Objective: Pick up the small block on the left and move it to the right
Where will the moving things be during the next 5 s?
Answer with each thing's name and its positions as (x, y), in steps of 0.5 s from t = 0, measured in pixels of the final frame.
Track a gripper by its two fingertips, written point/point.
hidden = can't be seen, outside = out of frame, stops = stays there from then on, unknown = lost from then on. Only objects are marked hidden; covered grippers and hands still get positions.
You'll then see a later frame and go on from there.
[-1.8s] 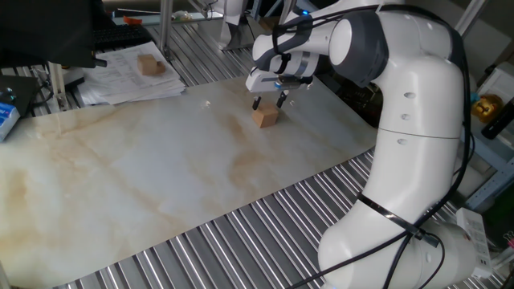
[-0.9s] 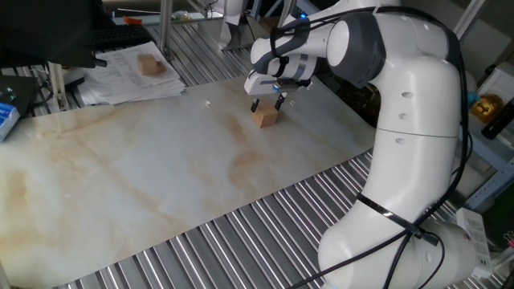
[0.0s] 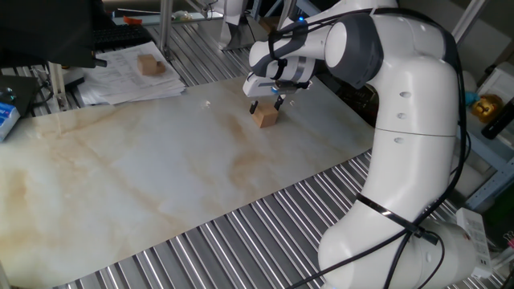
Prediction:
small wooden cube: (265, 115) (265, 115) (265, 115) (265, 115) (265, 115) (264, 115) (265, 115) (266, 113) (265, 112) (263, 108) (262, 104)
gripper: (273, 111)/(253, 113) (273, 110)/(253, 113) (273, 111)/(253, 114) (273, 110)/(253, 114) (273, 110)/(253, 114) (273, 110)/(253, 114) (270, 111)/(257, 113) (271, 107)/(258, 109) (271, 107)/(257, 109) (270, 102)/(256, 104) (269, 98)/(254, 100)

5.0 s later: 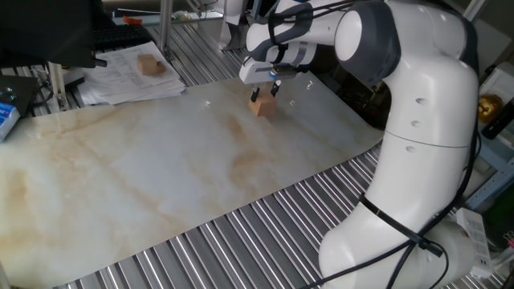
small wooden cube: (262, 104) (261, 103) (260, 105) (259, 106) (257, 108) (255, 110) stops
gripper: (269, 99)/(255, 101) (268, 98)/(254, 100) (268, 99)/(253, 101) (266, 100)/(252, 103) (265, 102)/(250, 104) (262, 104)/(247, 107) (260, 103)/(244, 106) stops

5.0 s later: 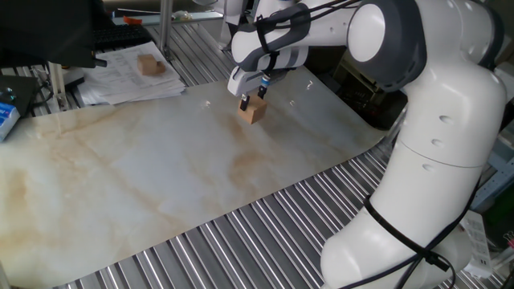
small wooden cube: (252, 110) (252, 110) (251, 110) (244, 111) (231, 117) (219, 123) (211, 128) (204, 134) (197, 136) (187, 136) (176, 136)
gripper: (257, 102)/(244, 108) (256, 103)/(244, 108) (257, 103)/(244, 108) (252, 104)/(238, 109) (239, 108)/(224, 113) (227, 115)/(211, 118) (217, 123)/(198, 126) (214, 128)/(195, 131) (202, 133)/(182, 135) (195, 127)/(174, 129) (185, 131)/(164, 132)

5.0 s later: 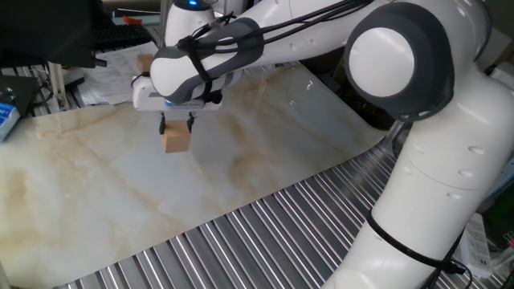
small wooden cube: (176, 136) (173, 138) (167, 142) (166, 142) (165, 140) (164, 139) (163, 138) (162, 137) (161, 138) (160, 141) (160, 143)
gripper: (185, 131)/(164, 132) (183, 130)/(162, 133) (176, 135)/(154, 139) (175, 132)/(155, 139) (174, 131)/(155, 139) (173, 130)/(153, 137) (171, 129)/(152, 135) (171, 128)/(151, 134) (170, 129)/(150, 134) (168, 134)/(148, 140) (168, 135)/(148, 141)

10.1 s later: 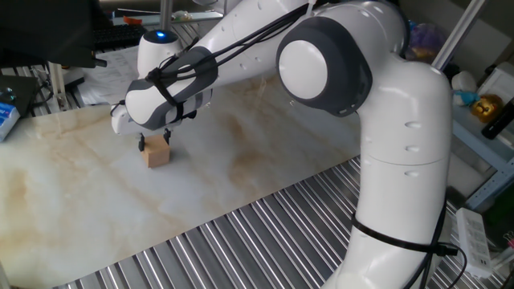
gripper: (163, 144)/(144, 148) (163, 144)/(144, 149) (163, 144)/(143, 148) (163, 144)/(143, 148) (163, 144)/(143, 148) (163, 144)/(143, 148) (169, 141)/(139, 147) (173, 136)/(143, 142) stops

